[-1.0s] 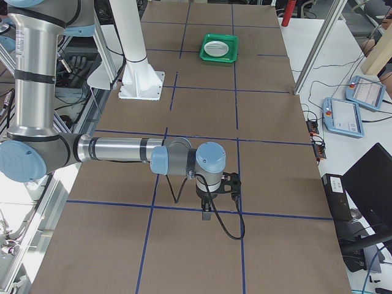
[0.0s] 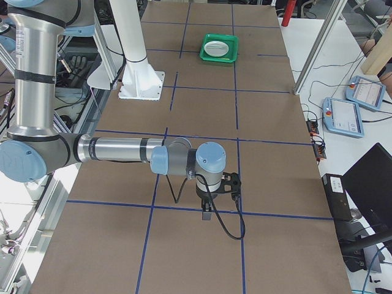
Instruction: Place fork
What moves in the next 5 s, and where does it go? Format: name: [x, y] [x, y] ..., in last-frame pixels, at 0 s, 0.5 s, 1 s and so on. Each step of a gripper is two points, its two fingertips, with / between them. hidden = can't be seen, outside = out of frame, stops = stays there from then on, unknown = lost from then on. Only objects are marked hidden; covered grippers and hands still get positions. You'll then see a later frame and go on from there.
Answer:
small pale plastic fork: [216, 48] [216, 48] [216, 48] [216, 48] [216, 48] [216, 48] [215, 47] [215, 46] [214, 44] [218, 40] [218, 39]
right gripper (far arm): outside [222, 15]/[222, 13] [220, 28]/[220, 26] [218, 43]/[218, 40] [217, 49]/[217, 47] [217, 50]/[217, 48] [216, 50]/[216, 49] [216, 48]/[216, 46] [215, 45]/[215, 44] [218, 41]/[218, 40] [219, 38]/[219, 36]

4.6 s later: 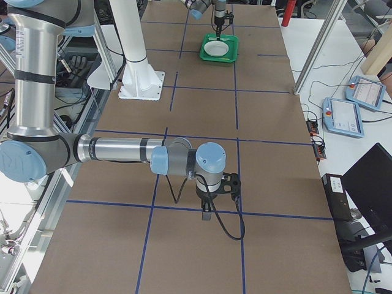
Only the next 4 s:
right gripper (far arm): [219, 40]/[219, 39] [220, 38]/[220, 36] [220, 35]/[220, 33] [221, 32]/[221, 31] outside outside outside outside outside

